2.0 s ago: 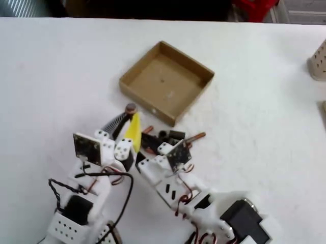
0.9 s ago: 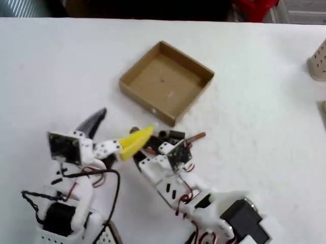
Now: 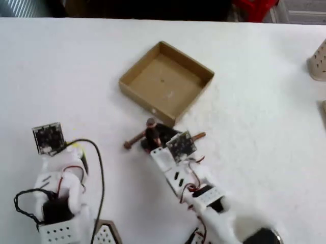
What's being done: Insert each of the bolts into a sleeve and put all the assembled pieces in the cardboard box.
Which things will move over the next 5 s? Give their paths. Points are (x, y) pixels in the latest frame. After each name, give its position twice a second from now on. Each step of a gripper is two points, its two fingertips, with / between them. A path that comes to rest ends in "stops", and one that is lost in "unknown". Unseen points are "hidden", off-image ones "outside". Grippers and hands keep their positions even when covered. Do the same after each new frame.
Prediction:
cardboard box: (167, 83) (167, 83) (167, 83) (167, 83) (167, 83) (167, 83) (167, 83) (167, 83) (167, 83) (160, 89) (167, 95)
copper bolt: (152, 129) (176, 122) (183, 104) (185, 83) (182, 84) (182, 90) (181, 90) hidden hidden (175, 93) (169, 107)
black sleeve: (152, 130) (176, 123) hidden hidden hidden (181, 86) (180, 86) hidden hidden (173, 89) (165, 105)
left gripper: (62, 137)/(69, 141) (67, 143)/(74, 145) (70, 147)/(77, 148) (73, 150)/(80, 151) (73, 157)/(81, 158) stops
right gripper: (147, 131)/(156, 126) (171, 124)/(180, 120) (179, 104)/(187, 100) (181, 79)/(190, 78) (181, 79)/(191, 77) (185, 85)/(198, 84) (187, 93)/(202, 93) (184, 99)/(198, 98) (177, 112)/(188, 110) (180, 116)/(192, 112) (193, 118)/(202, 115)

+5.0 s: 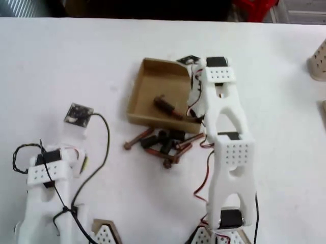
cardboard box: (167, 95) (171, 97) (174, 96) (174, 96) (174, 96) (174, 96) (174, 96) (174, 88) stops
copper bolt: (169, 107) (171, 110) (179, 104) (177, 104) hidden (177, 104) (177, 104) (176, 97) stops
black sleeve: (165, 105) (168, 108) (176, 101) (175, 102) hidden (175, 102) (175, 101) (173, 94) (174, 93) hidden hidden
copper bolt: (190, 140) (190, 141) (190, 141) (190, 141) (190, 141) hidden (190, 143) (190, 144) (192, 147) (194, 150) (194, 150)
copper bolt: (177, 156) (177, 156) (177, 156) (177, 156) (177, 156) (177, 156) (177, 156) (178, 157) (180, 160) (182, 163) (182, 163)
left gripper: (71, 157)/(79, 159) (71, 157)/(79, 159) (71, 157)/(79, 159) (71, 157)/(79, 159) (70, 157)/(78, 159) (70, 157)/(78, 159) (70, 157)/(78, 159) (70, 157)/(78, 159) (70, 157)/(78, 159) (78, 148)/(88, 149) (124, 156)/(132, 163)
right gripper: (193, 118)/(202, 115) (200, 120)/(209, 118) (215, 127)/(224, 126) (217, 142)/(225, 137) (188, 151)/(194, 144) (178, 149)/(181, 138) (175, 141)/(178, 129) (175, 141)/(178, 126) (178, 142)/(182, 130) (187, 146)/(192, 138) (188, 147)/(195, 140)

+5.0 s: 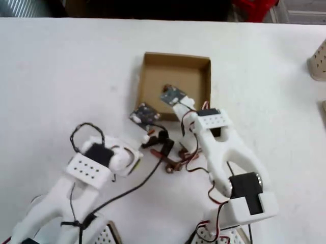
copper bolt: (139, 139) (139, 139) (137, 132) (138, 129) (138, 127) (137, 124) (136, 120) stops
left gripper: (124, 156)/(132, 163) (125, 147)/(134, 154) (120, 134)/(130, 137) (122, 132)/(137, 136) (124, 131)/(143, 134) (119, 128)/(137, 130) (114, 124)/(131, 125) (117, 121)/(134, 122) (123, 114)/(140, 114) (118, 117)/(138, 118) (119, 119)/(138, 117)

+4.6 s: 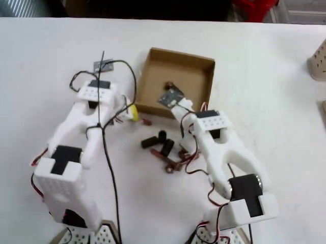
copper bolt: (135, 118) (135, 118) (135, 118) (129, 125) (113, 131) (115, 133) (115, 133) (114, 131) (113, 129) (111, 128) (106, 122)
left gripper: (117, 118)/(137, 119) (120, 119)/(139, 116) (123, 120)/(141, 113) (120, 120)/(136, 117) (107, 120)/(120, 117) (106, 123)/(123, 120) (112, 126)/(128, 125) (110, 123)/(123, 122) (109, 121)/(118, 120) (107, 120)/(115, 119) (101, 115)/(110, 114)
right gripper: (187, 148)/(194, 141) (187, 148)/(193, 141) (187, 148)/(193, 141) (187, 148)/(193, 141) (187, 148)/(193, 141) (187, 148)/(193, 141) (187, 148)/(193, 141) (187, 148)/(193, 141) (187, 148)/(193, 141) (185, 145)/(192, 139) (173, 130)/(181, 126)

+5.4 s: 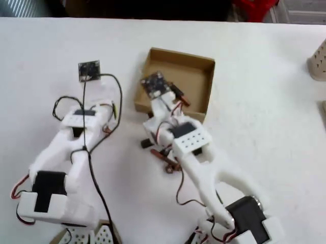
copper bolt: (104, 120) (103, 120) (101, 119) (99, 117) (91, 113) (85, 94) (83, 87) (96, 94) (108, 100) (113, 104) (115, 107)
black sleeve: hidden (135, 111) (129, 118) (122, 125) (122, 126) (120, 129) (119, 131) hidden hidden hidden hidden
left gripper: (99, 114)/(107, 113) (99, 113)/(107, 112) (96, 112)/(104, 111) (93, 110)/(101, 109) (85, 106)/(93, 104) (79, 88)/(88, 86) (77, 81)/(86, 79) (90, 88)/(99, 86) (103, 95)/(112, 94) (108, 98)/(117, 98) (110, 102)/(119, 101)
right gripper: (153, 122)/(160, 117) (130, 115)/(140, 110) (123, 121)/(133, 116) (116, 128)/(126, 121) (115, 129)/(126, 123) (113, 132)/(124, 125) (113, 134)/(123, 128) stops

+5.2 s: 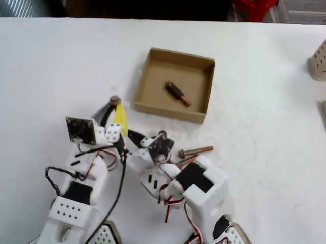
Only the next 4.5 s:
copper bolt: (116, 109) (116, 110) (116, 109) (115, 106) (116, 110) (117, 114) (119, 125) (119, 132) (119, 133) (121, 135)
left gripper: (111, 103)/(120, 103) (112, 105)/(120, 104) (112, 103)/(120, 103) (110, 100)/(119, 100) (111, 104)/(120, 104) (113, 108)/(121, 108) (112, 119)/(131, 120) (107, 119)/(127, 120) (93, 106)/(117, 105) (76, 104)/(97, 105)

